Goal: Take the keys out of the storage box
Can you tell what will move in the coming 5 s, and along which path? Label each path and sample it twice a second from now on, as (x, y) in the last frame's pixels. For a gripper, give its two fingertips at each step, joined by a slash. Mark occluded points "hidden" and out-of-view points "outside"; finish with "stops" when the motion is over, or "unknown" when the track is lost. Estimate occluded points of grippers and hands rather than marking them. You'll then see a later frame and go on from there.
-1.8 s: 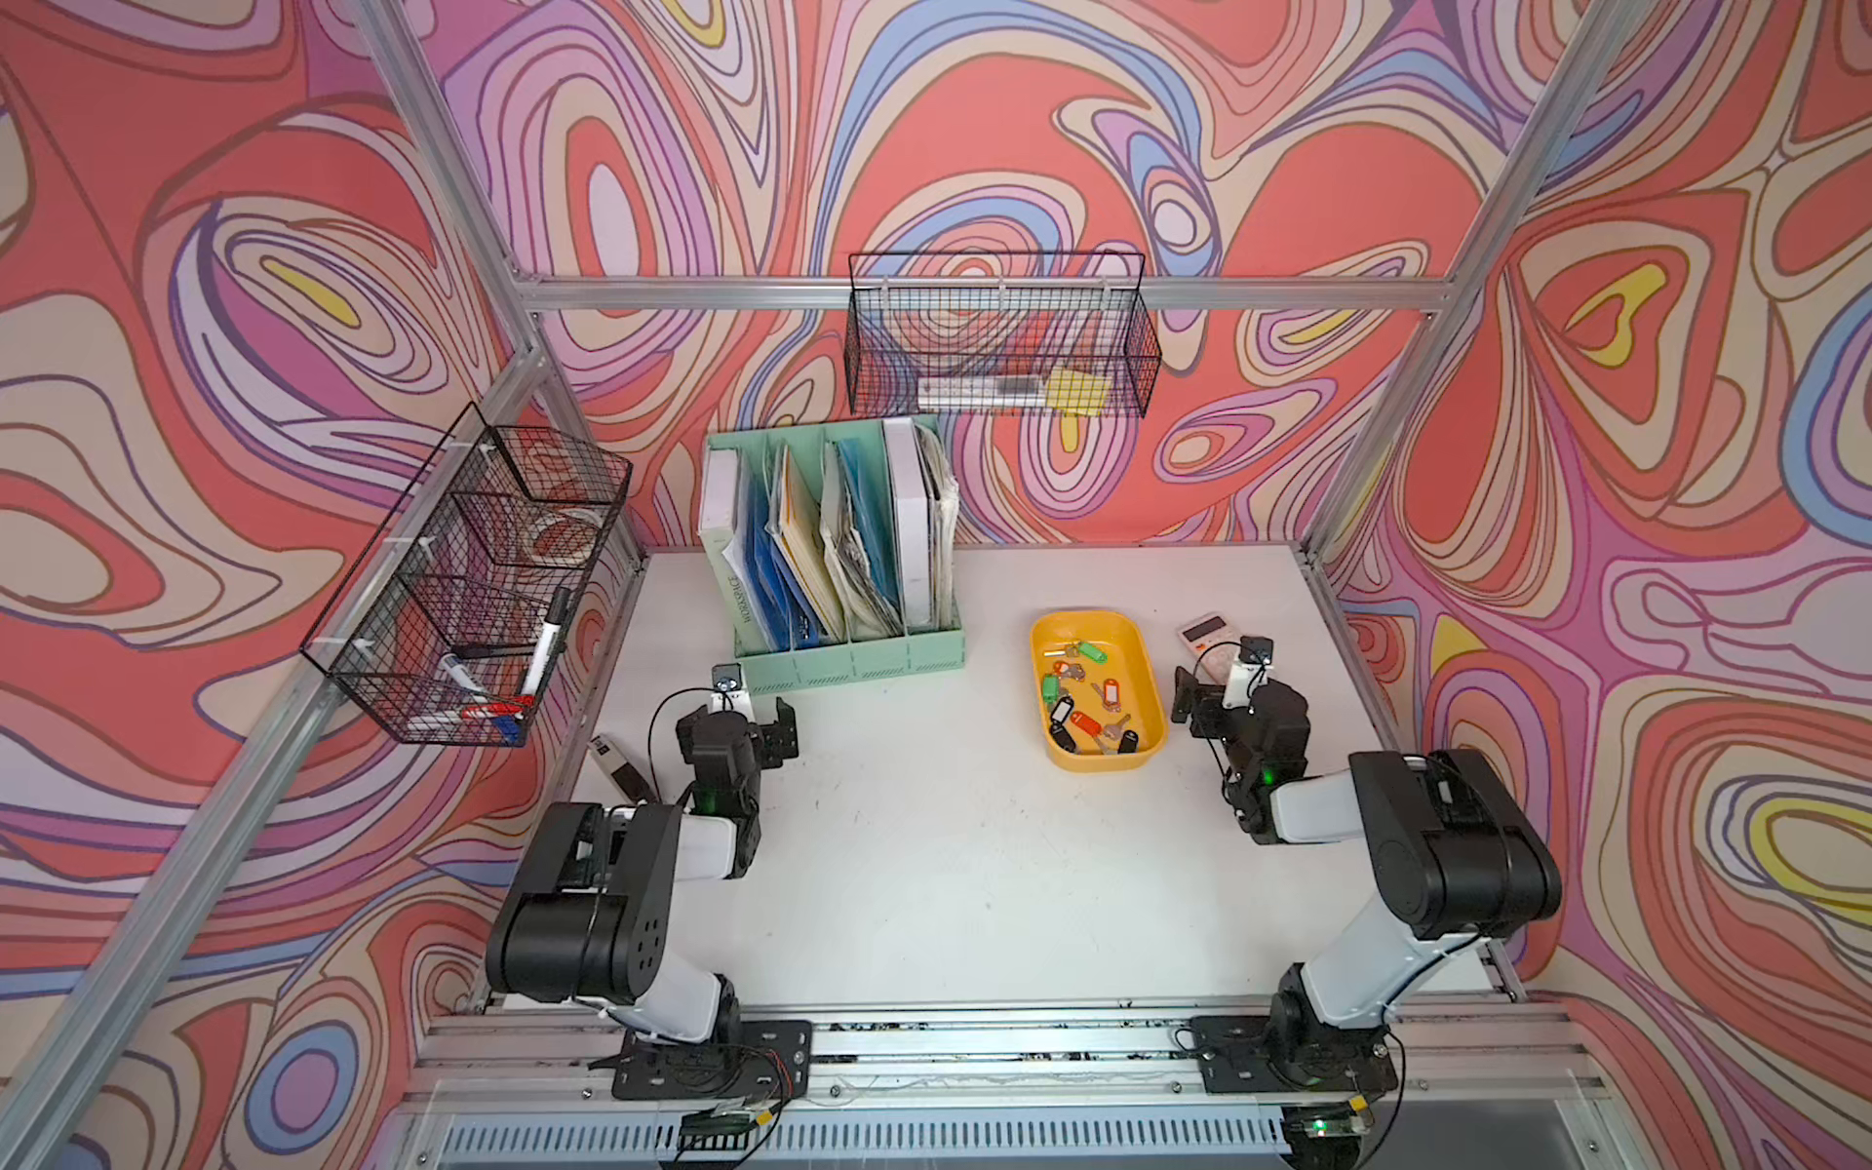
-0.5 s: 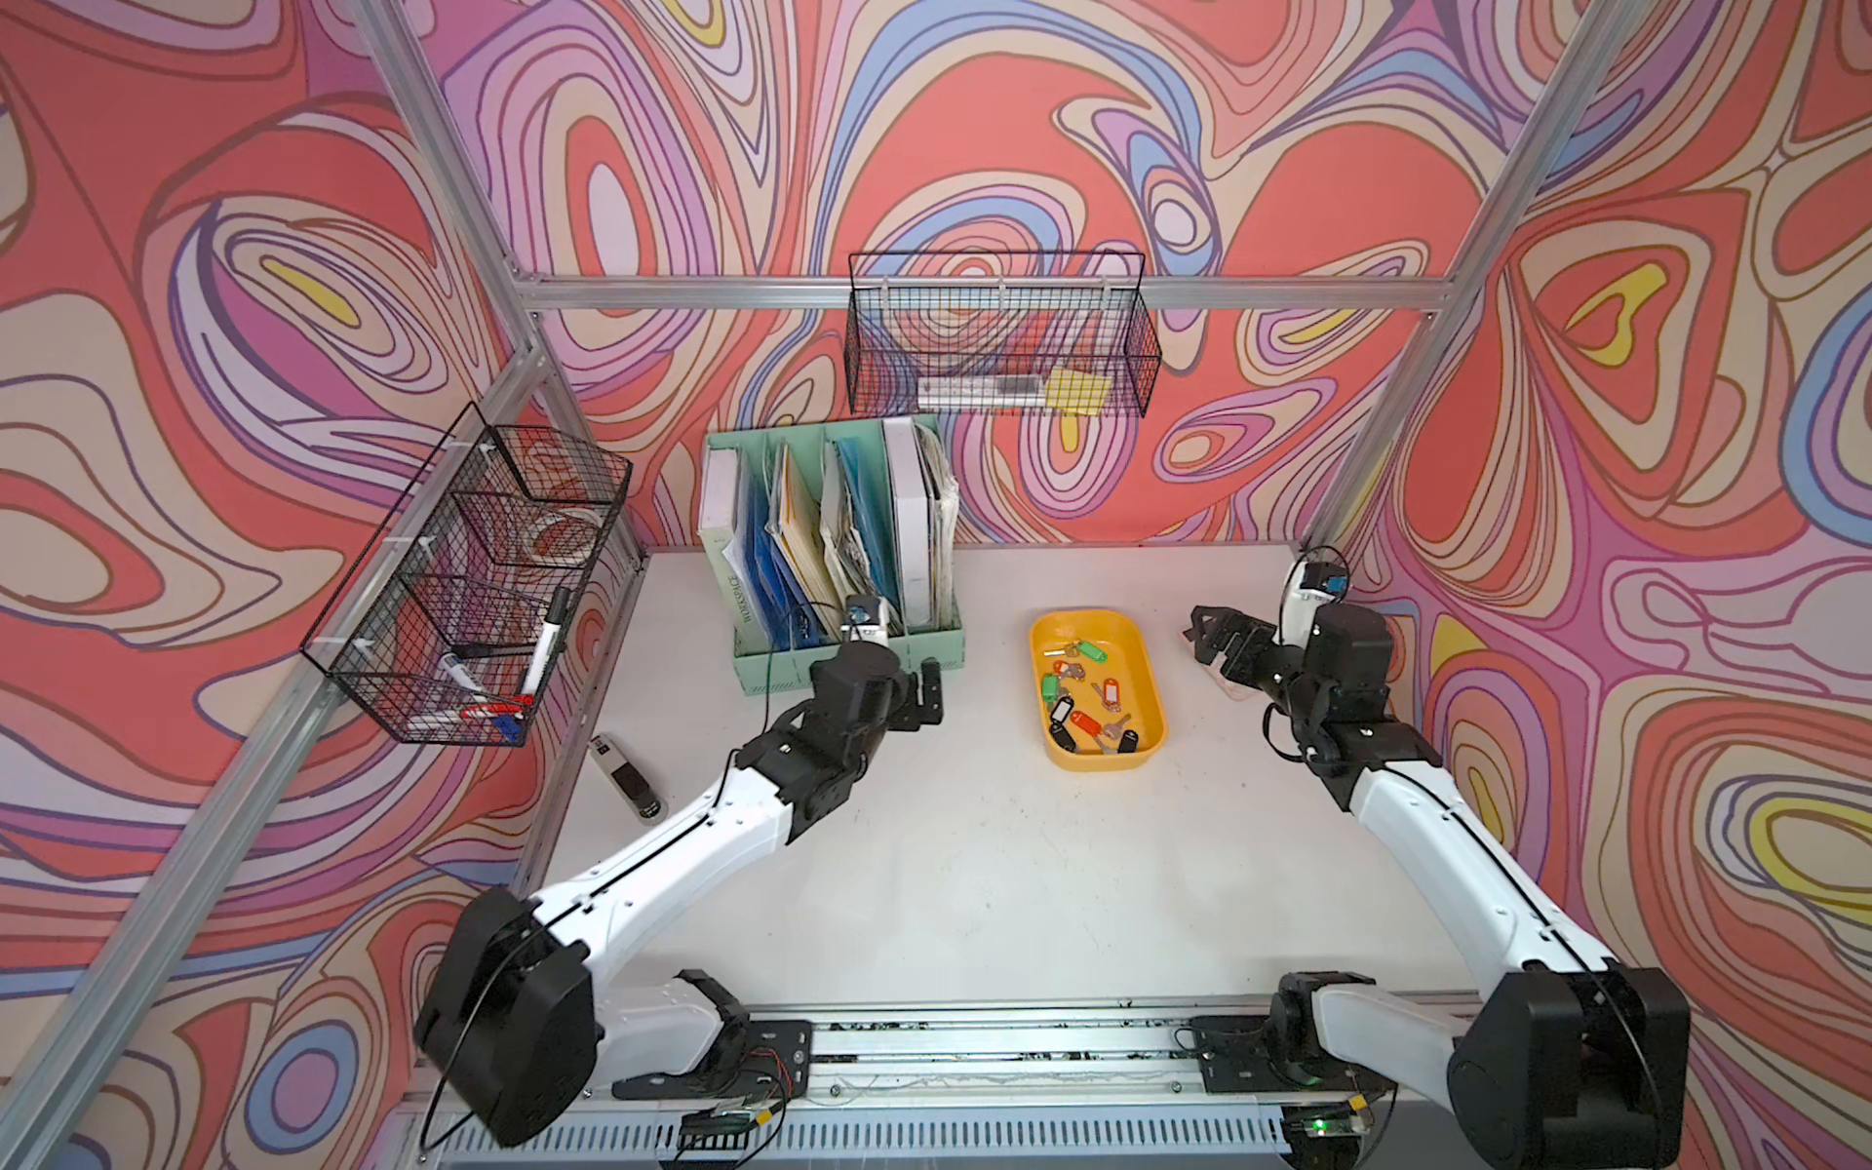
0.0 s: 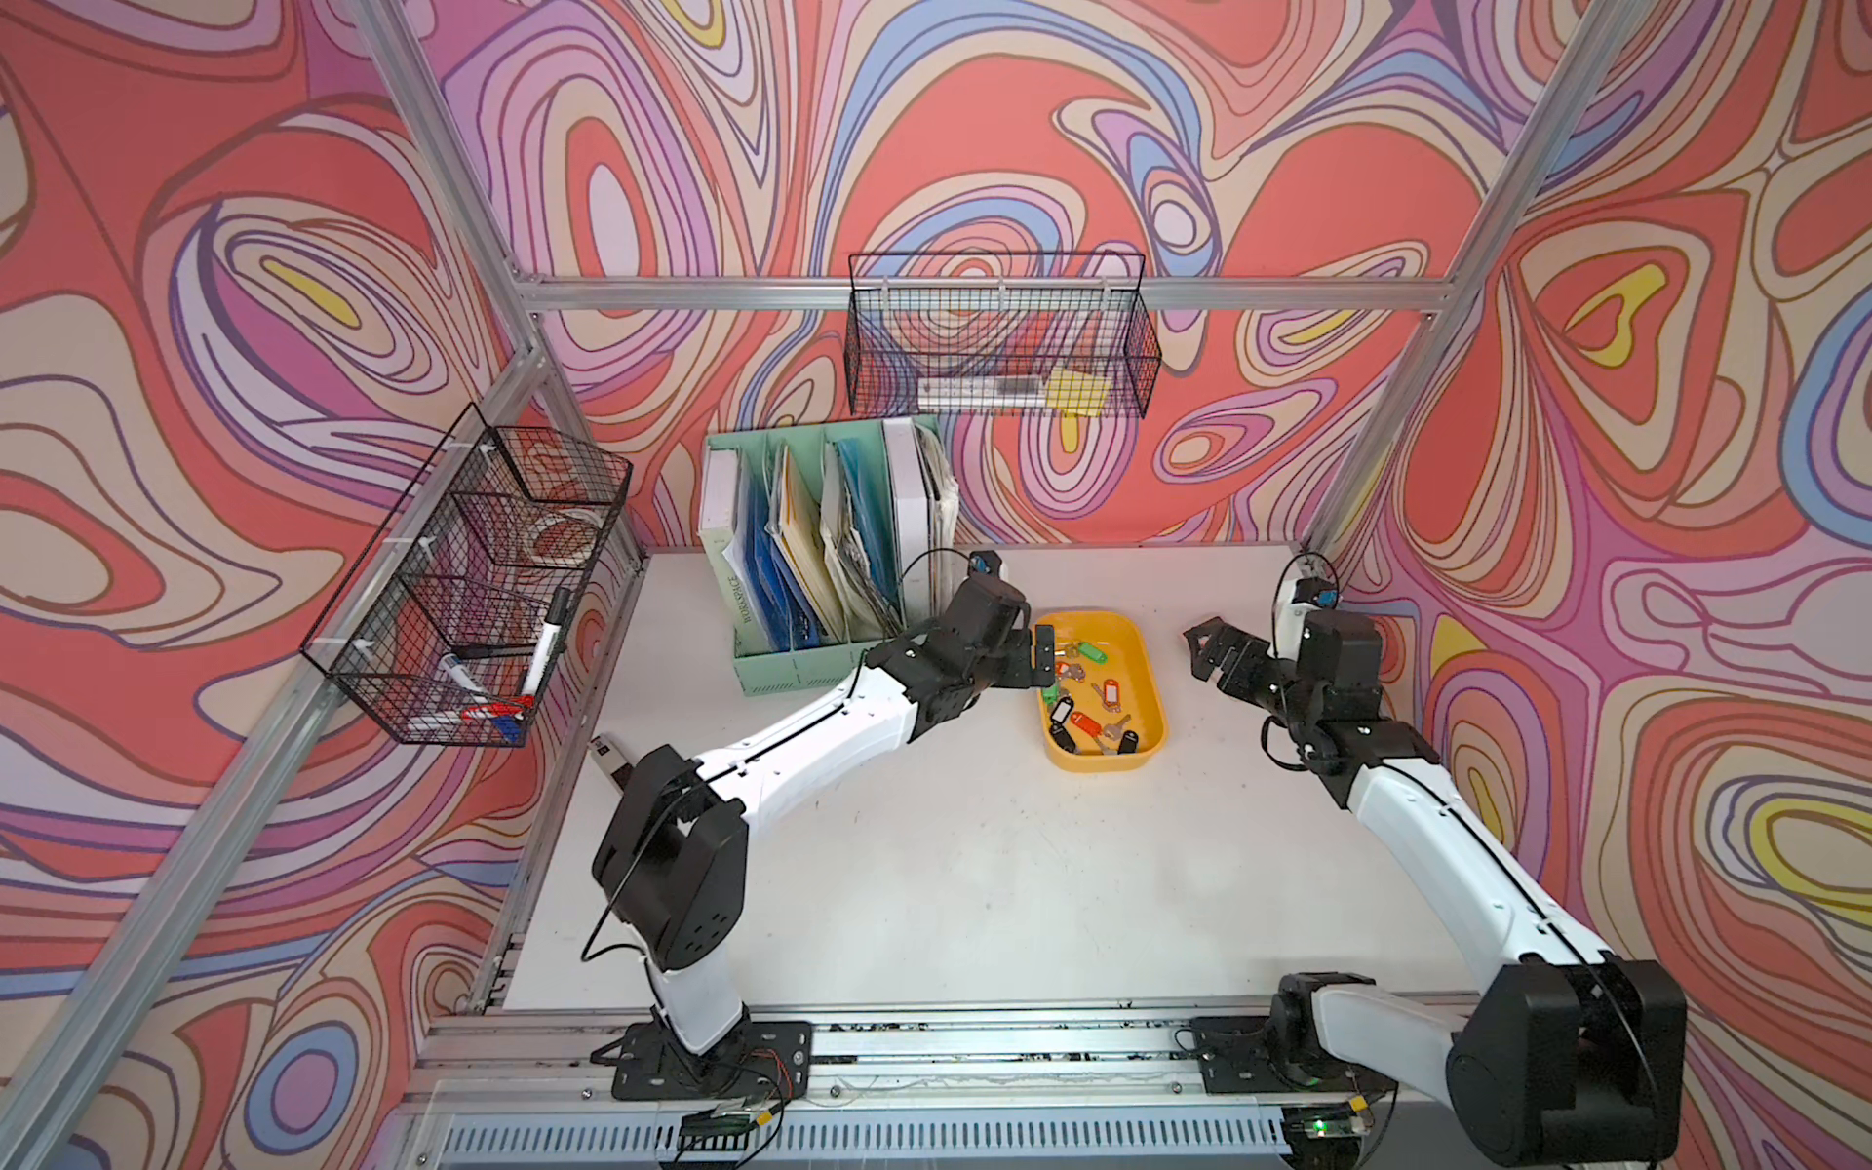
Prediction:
yellow storage box: (1097, 687) (1097, 687) (1097, 687) (1097, 687) (1079, 707) (1030, 740) (956, 778) (901, 778) stops
key with black tag: (1062, 711) (1062, 711) (1062, 711) (1062, 711) (1044, 723) (997, 752) (927, 793) (875, 796) stops
key with red tag: (1071, 670) (1071, 670) (1071, 670) (1071, 670) (1063, 684) (1018, 714) (948, 749) (895, 749) hidden hidden hidden
key with green tag: (1050, 687) hidden hidden hidden hidden hidden hidden hidden hidden (863, 772) hidden
key with green tag: (1085, 652) (1085, 652) (1085, 652) (1085, 652) (1081, 668) (1041, 699) (974, 731) (921, 731) hidden hidden hidden
key with red and white tag: (1109, 693) (1109, 693) (1109, 693) (1109, 693) (1097, 711) (1053, 743) (989, 778) (936, 778) (936, 778) (936, 778) hidden
robot's left gripper: (980, 644)/(1053, 645) (1010, 673)/(1071, 673) (1024, 676)/(1066, 677) (1035, 681)/(1049, 682) (1029, 684)/(1037, 684) (970, 719)/(978, 719) (892, 763)/(899, 763) (839, 767)/(846, 767) (852, 718)/(878, 718) (887, 771)/(907, 772) (878, 774)/(892, 774)

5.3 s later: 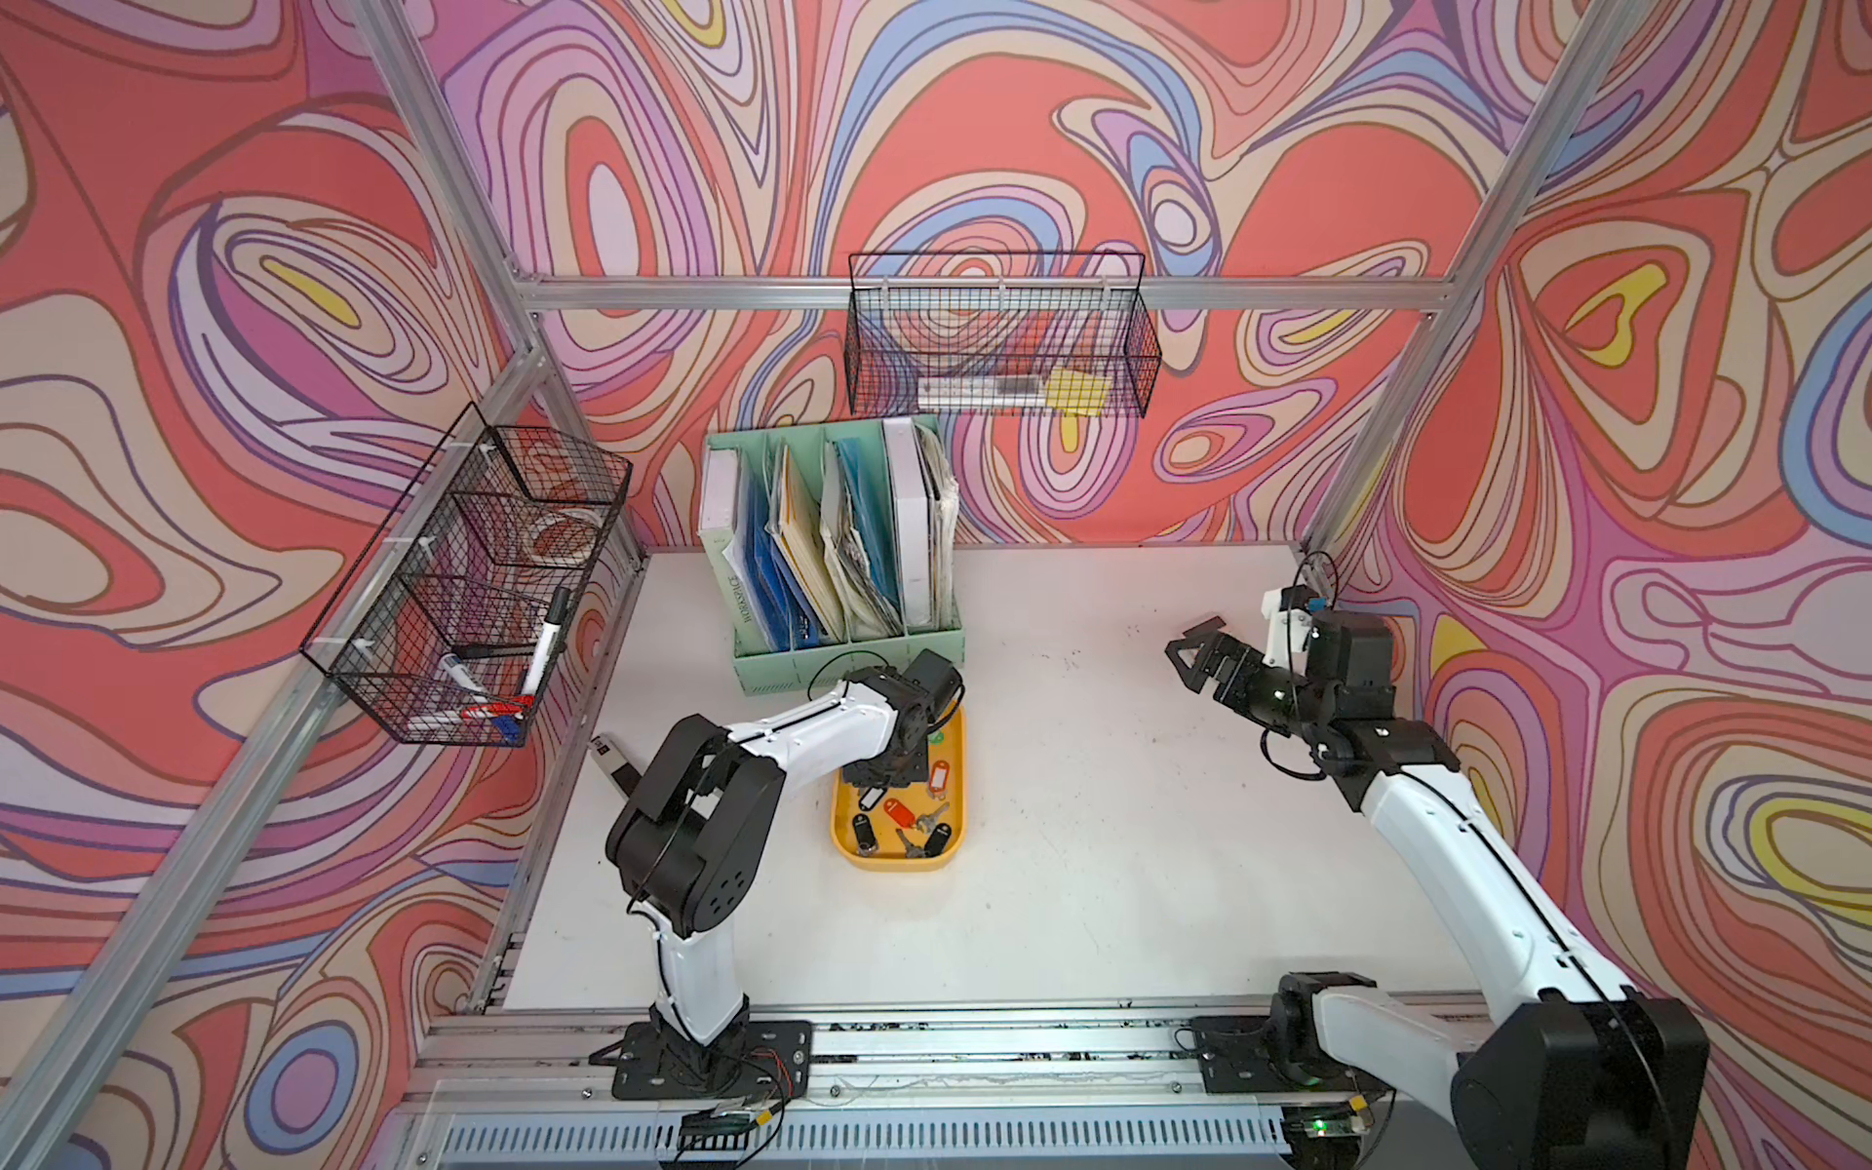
key with black tag: (875, 796) (877, 791) hidden hidden hidden hidden (1044, 693) stops
robot's left gripper: (873, 773)/(887, 773) (882, 777)/(885, 777) (926, 697)/(929, 697) (1019, 645)/(1022, 646) (1041, 653)/(1044, 654) (1046, 671)/(1056, 673) (1021, 646)/(1061, 654) (941, 632)/(1001, 646) (876, 675)/(940, 686) (865, 733)/(918, 740) (877, 757)/(910, 760)
robot's right gripper: (1172, 649)/(1224, 677) (1172, 649)/(1225, 677) (1170, 650)/(1223, 678) (1171, 646)/(1224, 674) (1174, 647)/(1227, 675) (1175, 648)/(1228, 677) (1178, 653)/(1234, 678) (1197, 639)/(1262, 651) (1195, 643)/(1260, 648) (1165, 679)/(1223, 680) (1102, 729)/(1153, 713)

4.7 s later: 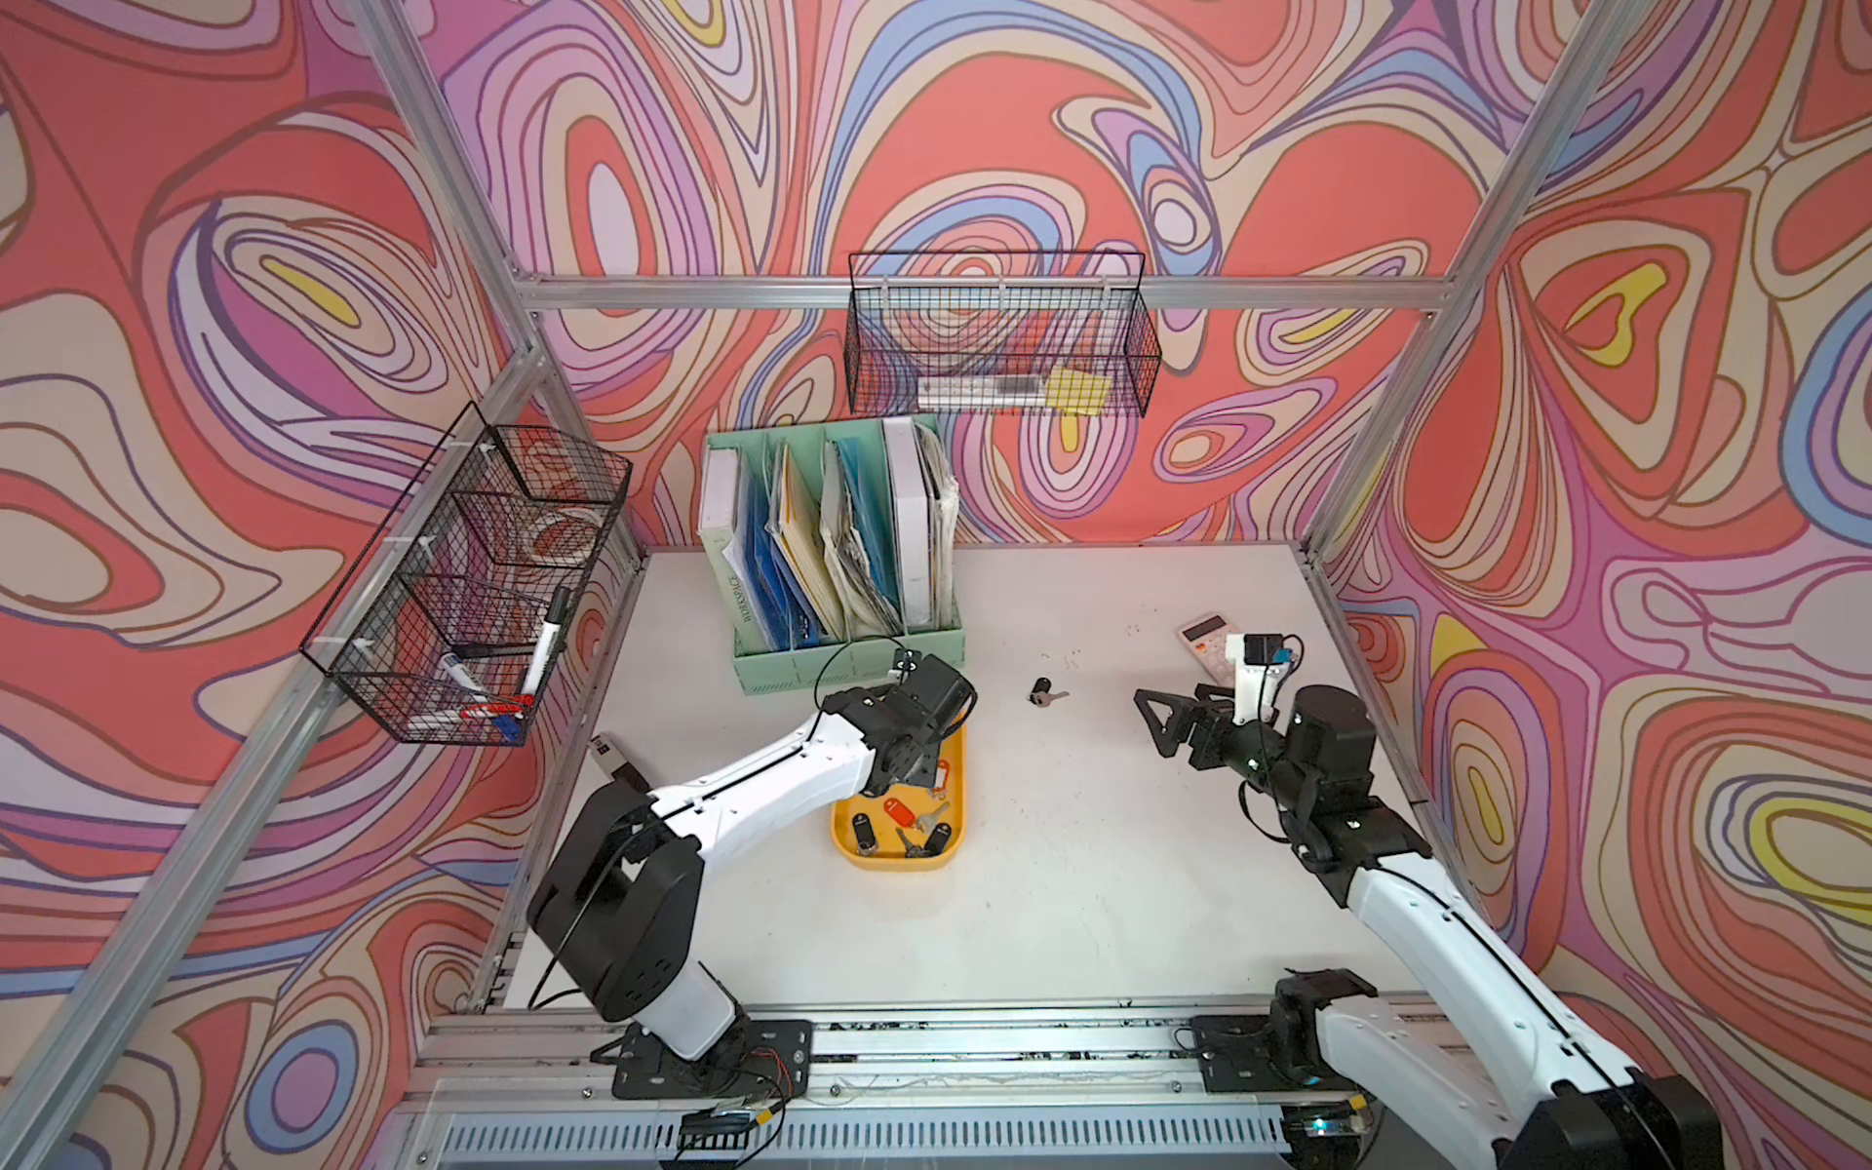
robot's left gripper: (870, 749)/(916, 756) (880, 762)/(909, 763) (893, 755)/(915, 754) (898, 752)/(915, 751) (906, 754)/(908, 754) (909, 707)/(912, 707) (1021, 674)/(1024, 675) (1049, 727)/(1052, 728) (1052, 736)/(1061, 737) (1030, 714)/(1056, 719) (928, 696)/(968, 700)
robot's right gripper: (1139, 696)/(1194, 691) (1092, 738)/(1139, 719) (1088, 741)/(1134, 719) (1088, 743)/(1134, 721) (1089, 743)/(1136, 721) (1090, 742)/(1138, 720) (1094, 737)/(1145, 715) (1098, 733)/(1150, 710) (1098, 733)/(1150, 710) (1096, 734)/(1149, 711) (1019, 726)/(1062, 696)

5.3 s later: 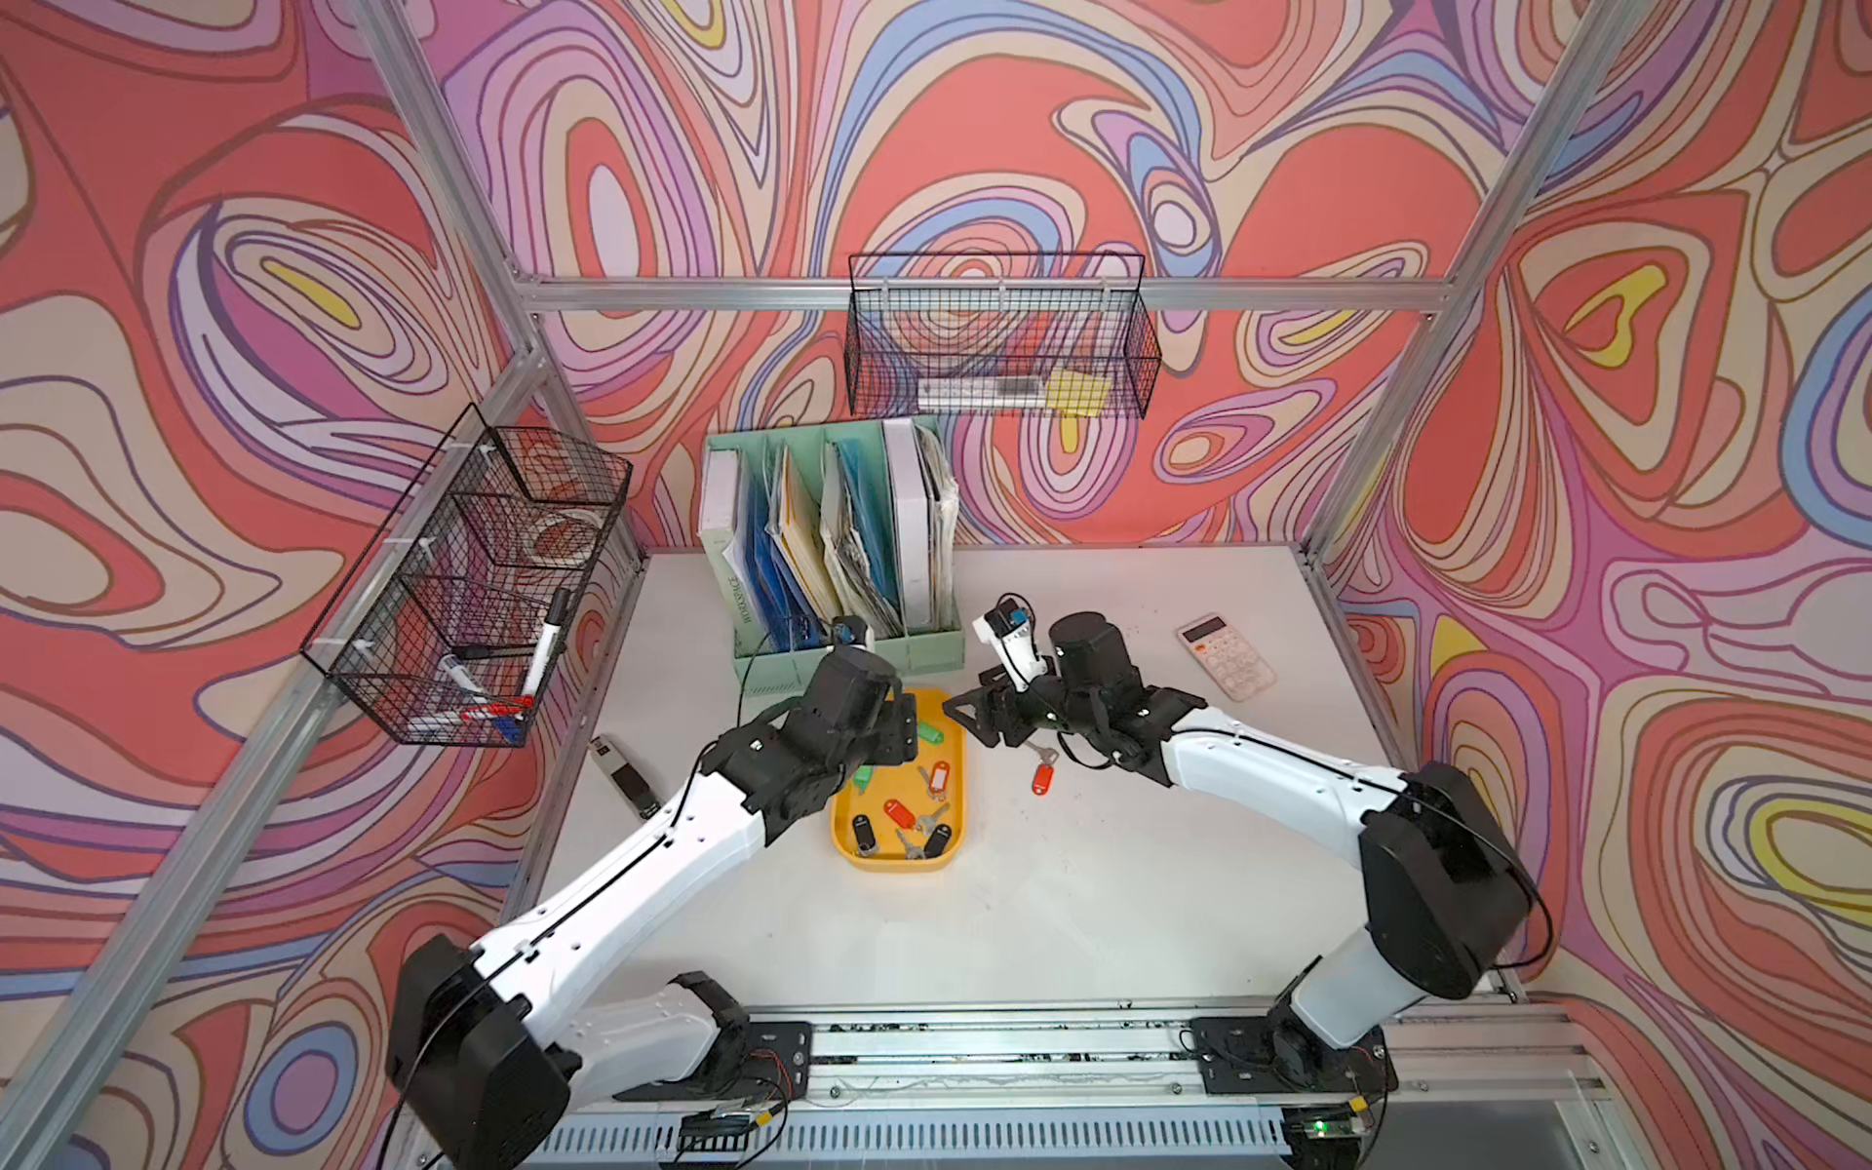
key with green tag: (863, 772) (863, 772) (863, 772) (863, 772) hidden hidden hidden hidden (1008, 838) (1036, 853) (1054, 864)
robot's left gripper: (849, 710)/(911, 709) (768, 721)/(850, 710) (769, 710)/(855, 704) (774, 709)/(859, 703) (780, 706)/(864, 701) (783, 702)/(867, 697) (785, 698)/(869, 693) (840, 698)/(918, 705) (852, 706)/(928, 722) (854, 711)/(928, 730) (831, 705)/(909, 721)
robot's right gripper: (946, 706)/(980, 680) (874, 745)/(900, 722) (862, 767)/(884, 744) (864, 767)/(882, 748) (868, 758)/(871, 754) (878, 754)/(879, 752) (903, 738)/(905, 737) (987, 820)/(989, 818) (1017, 827)/(1019, 826) (1039, 837)/(1041, 836) (1053, 864)/(1060, 862)

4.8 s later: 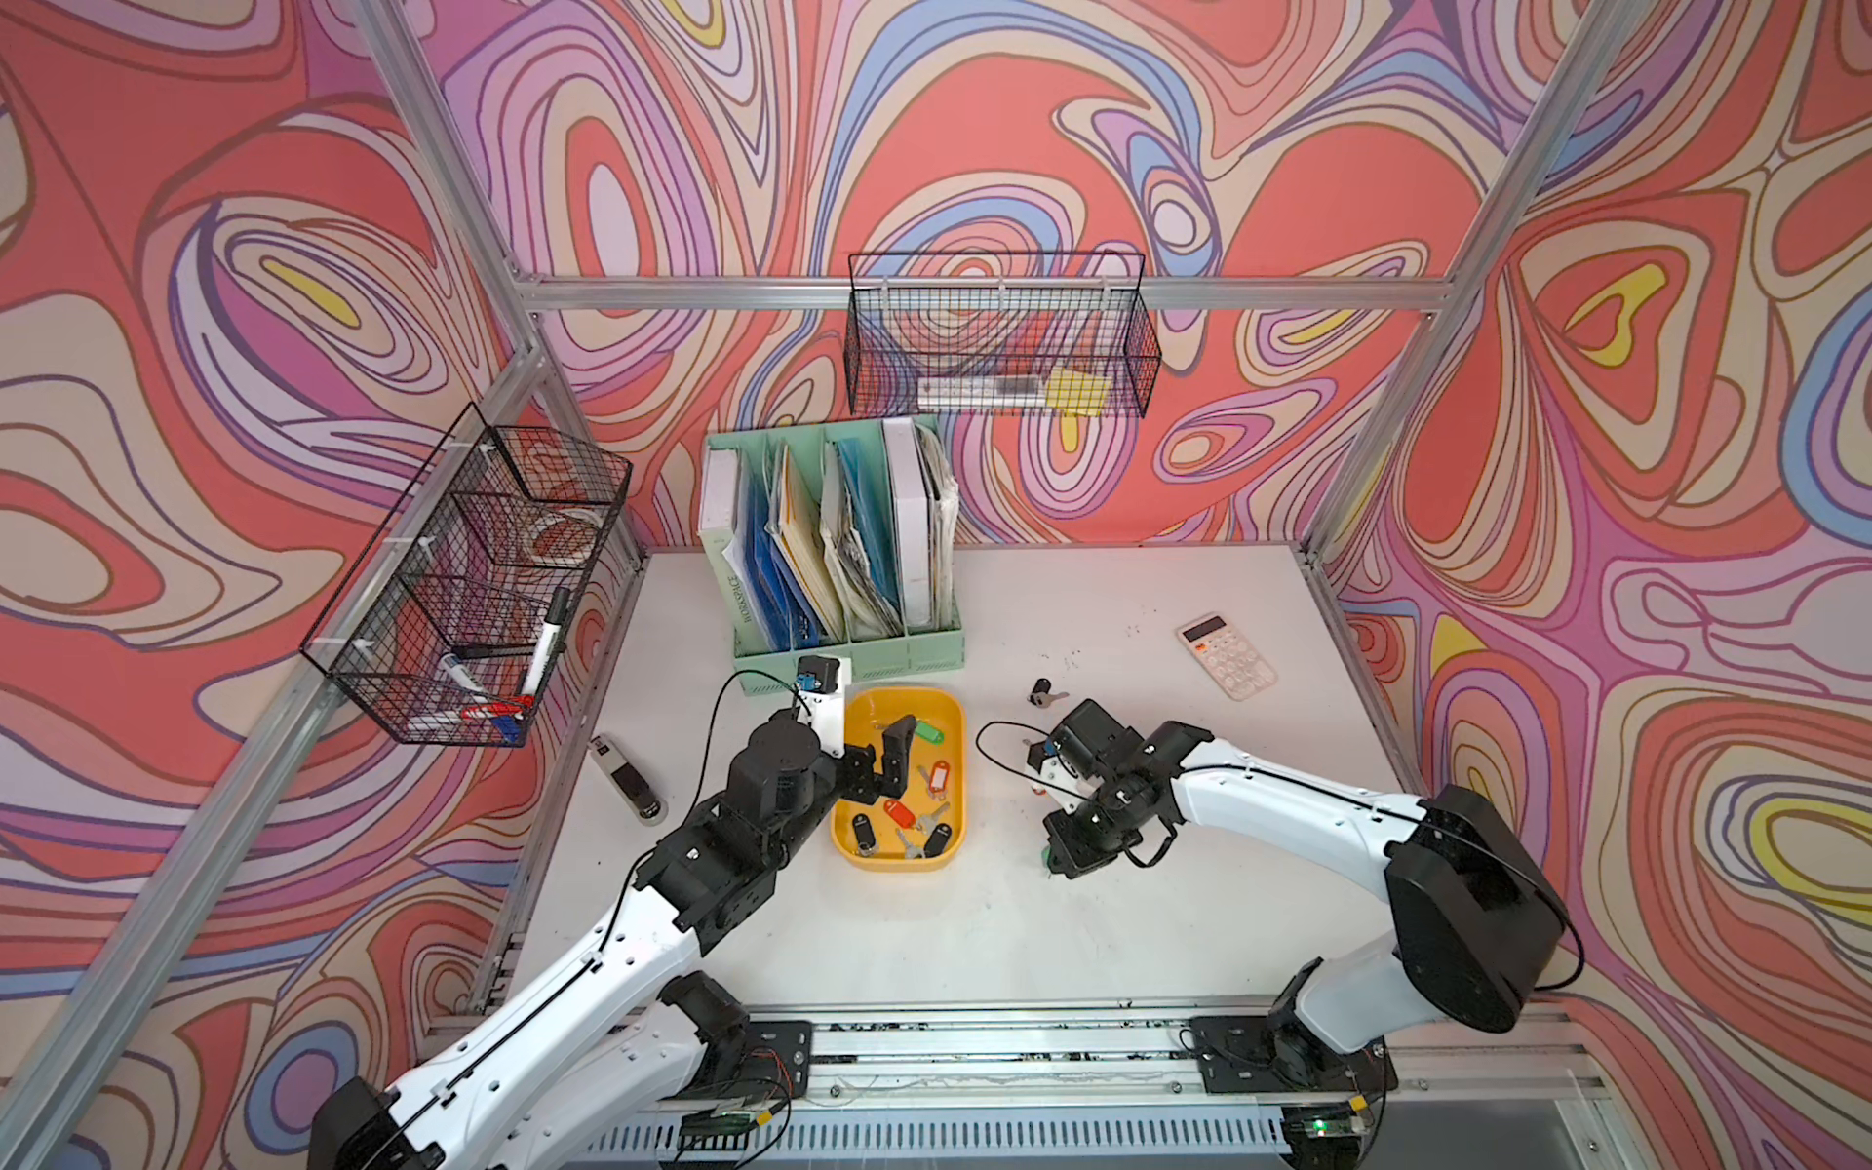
robot's left gripper: (836, 705)/(912, 721) (831, 706)/(908, 721) (824, 720)/(901, 737) (825, 744)/(900, 761) (824, 749)/(899, 766) (823, 749)/(898, 765) (821, 750)/(897, 766) (819, 750)/(895, 766) (813, 743)/(890, 760) (813, 715)/(892, 734) (820, 698)/(899, 715)
robot's right gripper: (1054, 867)/(1057, 866) (1038, 838)/(1059, 830) (953, 731)/(972, 721) (907, 721)/(925, 709) (898, 727)/(920, 710) (892, 727)/(912, 710) (889, 746)/(901, 736) (898, 742)/(900, 740) (899, 715)/(901, 714) (984, 787)/(986, 786) (1067, 886)/(1069, 884)

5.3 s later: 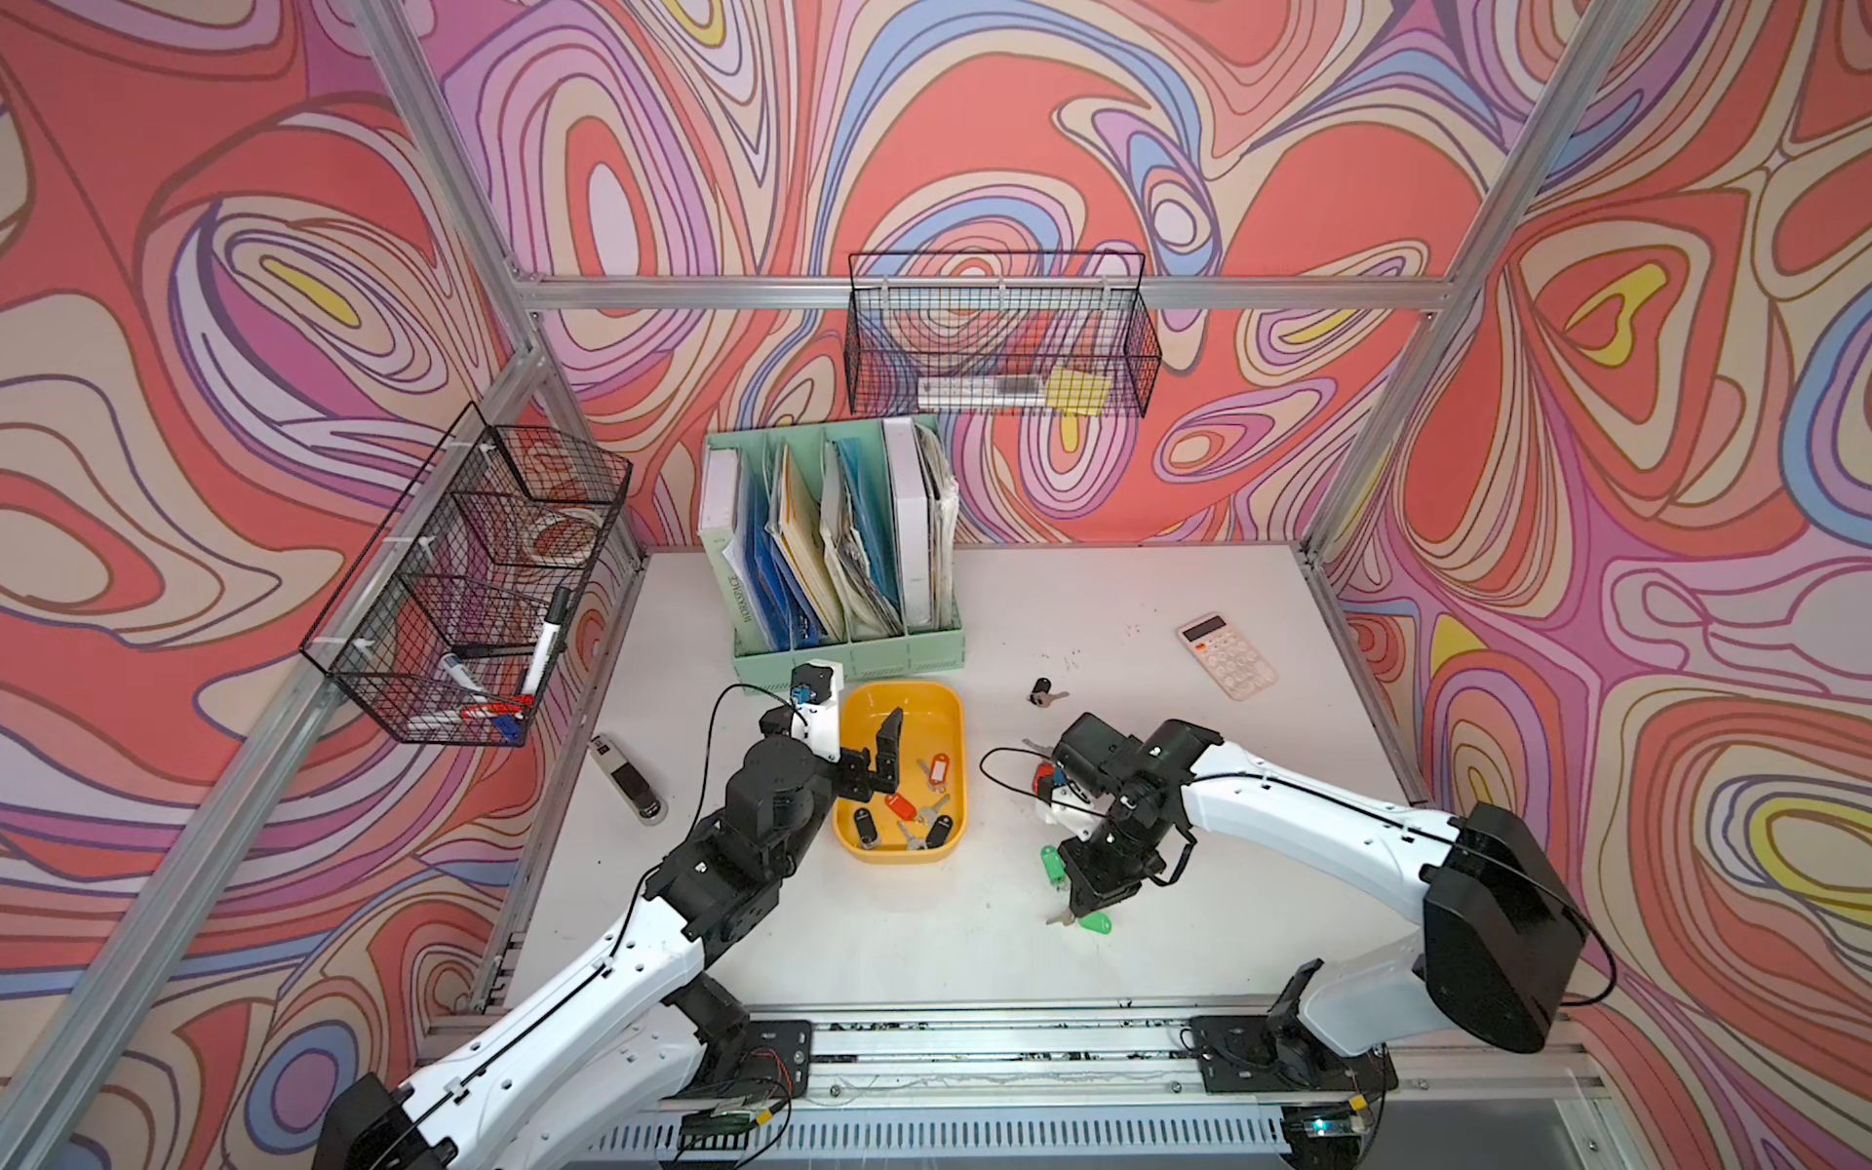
robot's left gripper: (821, 697)/(900, 713) (820, 698)/(899, 713) (813, 700)/(893, 711) (845, 723)/(914, 733) (908, 782)/(950, 783) (922, 794)/(960, 790) (935, 792)/(965, 788) (936, 786)/(959, 783) (939, 794)/(948, 793) (931, 778)/(935, 778) (927, 741)/(930, 741)
robot's right gripper: (1078, 910)/(1080, 909) (1069, 911)/(1077, 907) (1059, 869)/(1081, 861) (1039, 745)/(1071, 736) (1047, 686)/(1099, 671) (1051, 699)/(1113, 681) (1054, 698)/(1117, 680) (1054, 697)/(1118, 680) (1055, 700)/(1119, 683) (1060, 696)/(1124, 679) (1074, 664)/(1138, 652)

